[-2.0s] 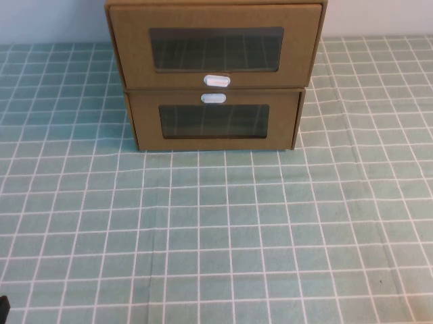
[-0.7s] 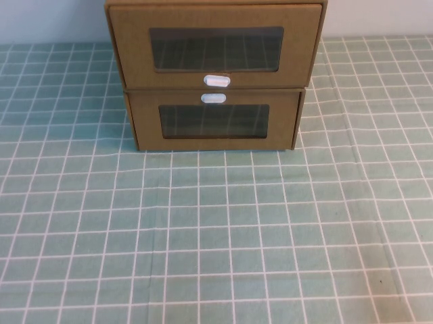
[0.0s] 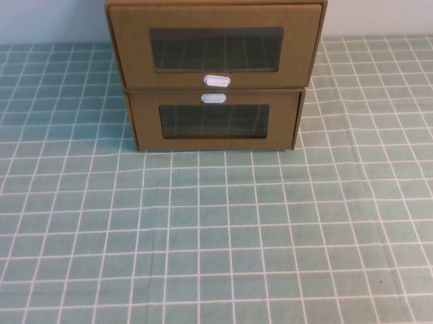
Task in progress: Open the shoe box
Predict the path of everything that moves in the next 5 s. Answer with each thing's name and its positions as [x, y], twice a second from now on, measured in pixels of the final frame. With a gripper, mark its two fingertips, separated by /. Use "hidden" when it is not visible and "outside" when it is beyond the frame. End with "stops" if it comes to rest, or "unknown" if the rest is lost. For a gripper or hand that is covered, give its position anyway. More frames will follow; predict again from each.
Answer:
brown cardboard shoe box drawer with window and white handle: [216, 47] [216, 47] [216, 47] [216, 47] [216, 47] [216, 51] [216, 55] stops
right gripper: outside outside outside outside [394, 80]/[402, 108] [340, 74]/[340, 104] [285, 69]/[278, 99] [254, 72]/[247, 100] [229, 77]/[224, 102] [218, 79]/[214, 99] [221, 86]/[219, 94]

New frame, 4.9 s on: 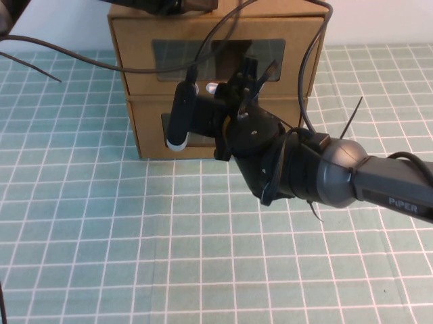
brown cardboard shoe box drawer with window and white handle: [217, 56] [217, 57] [215, 77] [214, 91] [214, 95] stops
left gripper: [217, 2]/[216, 9] [216, 2]/[215, 9] [213, 1]/[211, 5] [210, 0]/[208, 2] outside outside outside [5, 171]/[14, 183] [11, 174]/[21, 184] [18, 185]/[28, 194] [7, 225]/[13, 233]
right gripper: [221, 86]/[219, 94] [219, 88]/[218, 95] [219, 135]/[217, 142] [221, 159]/[217, 174] [242, 143]/[229, 177] [329, 107]/[315, 133] [397, 82]/[390, 95] outside outside outside outside

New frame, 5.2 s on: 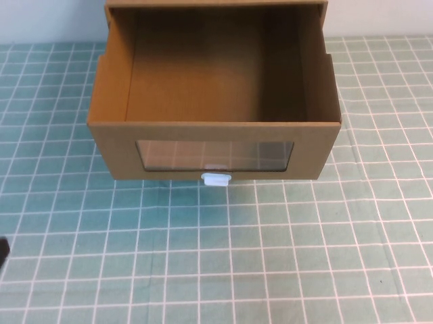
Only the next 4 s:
left gripper: [3, 238]/[8, 246] [4, 281]/[9, 289] [1, 295]/[11, 297] stops

